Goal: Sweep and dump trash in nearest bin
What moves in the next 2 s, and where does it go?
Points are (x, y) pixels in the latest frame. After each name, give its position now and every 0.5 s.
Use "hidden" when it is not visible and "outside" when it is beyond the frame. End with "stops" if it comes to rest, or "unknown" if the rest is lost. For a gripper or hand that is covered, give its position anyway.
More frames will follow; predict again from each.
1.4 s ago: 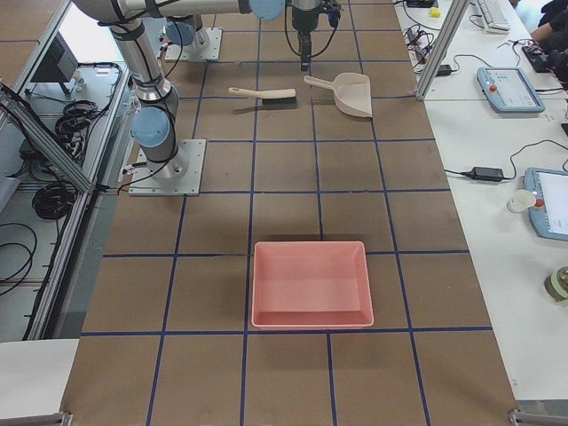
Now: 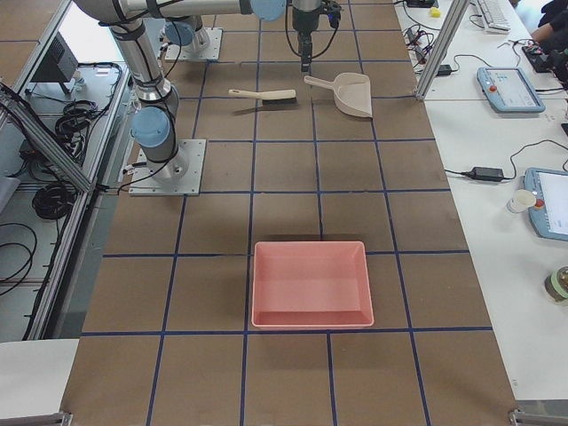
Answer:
beige hand brush with black bristles: (267, 96) (267, 109) (267, 115) stops

